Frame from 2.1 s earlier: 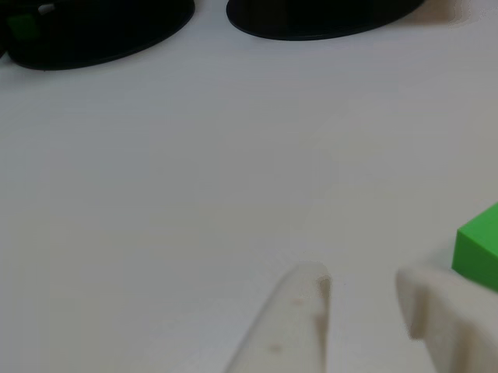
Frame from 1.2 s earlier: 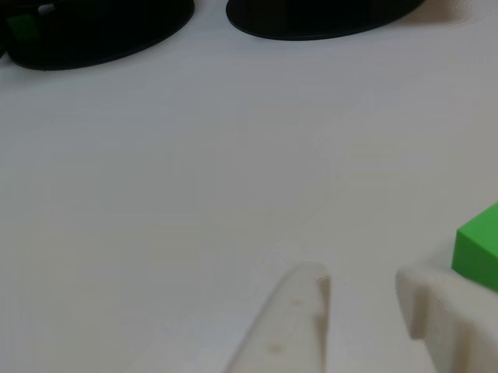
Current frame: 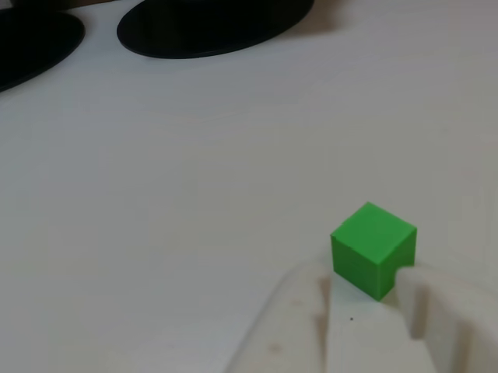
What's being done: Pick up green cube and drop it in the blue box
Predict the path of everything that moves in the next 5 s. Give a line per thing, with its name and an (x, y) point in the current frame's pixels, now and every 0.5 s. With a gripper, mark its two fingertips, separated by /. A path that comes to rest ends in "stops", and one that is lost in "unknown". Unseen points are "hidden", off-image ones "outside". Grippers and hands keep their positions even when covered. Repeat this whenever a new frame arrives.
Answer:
green cube: (373, 250) (367, 254) (357, 272) (339, 295) (312, 246) (314, 228) (323, 219) (330, 234) (400, 295) (451, 266) (447, 272)
white robot gripper: (319, 267)/(404, 273) (319, 267)/(404, 273) (319, 267)/(404, 273) (319, 267)/(404, 273) (319, 267)/(404, 273) (319, 267)/(417, 271) (319, 267)/(433, 270) (319, 267)/(496, 264) stops

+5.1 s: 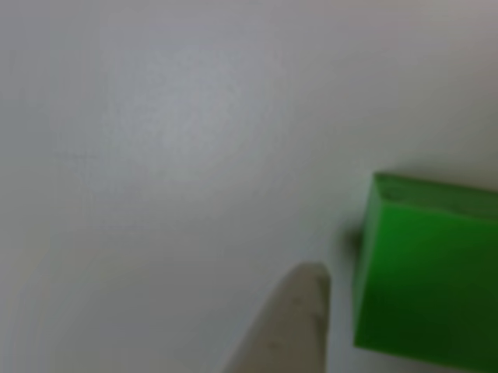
green cube: (447, 274) (450, 281) (468, 312) (476, 325) (435, 326) (424, 326) stops
white robot gripper: (319, 267)/(496, 265) (319, 267)/(496, 265) (319, 267)/(496, 265) (319, 267)/(496, 265) (317, 267)/(487, 266) stops

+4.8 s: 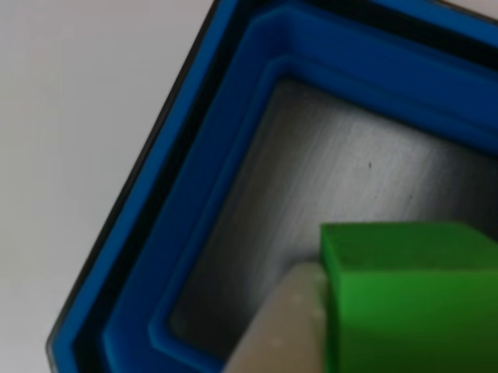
green cube: (424, 326) (424, 326) (402, 312) (306, 251) (265, 242) (241, 91) (293, 207) (309, 269) (333, 227) (337, 197) (402, 151)

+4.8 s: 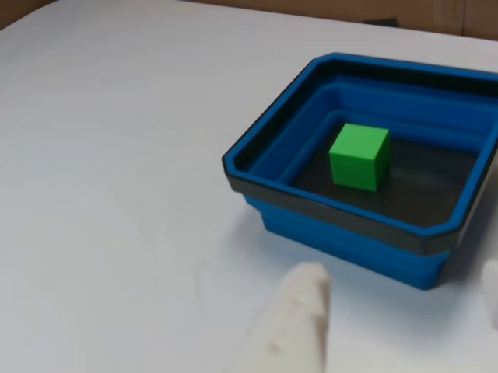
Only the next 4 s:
green cube: (360, 157) (465, 143) hidden hidden hidden hidden hidden hidden hidden
white robot gripper: (319, 267)/(489, 265) (319, 267)/(489, 265) (319, 267)/(489, 265) (319, 267)/(489, 266) (319, 267)/(461, 269) (319, 267)/(423, 272) (319, 267)/(399, 274) stops

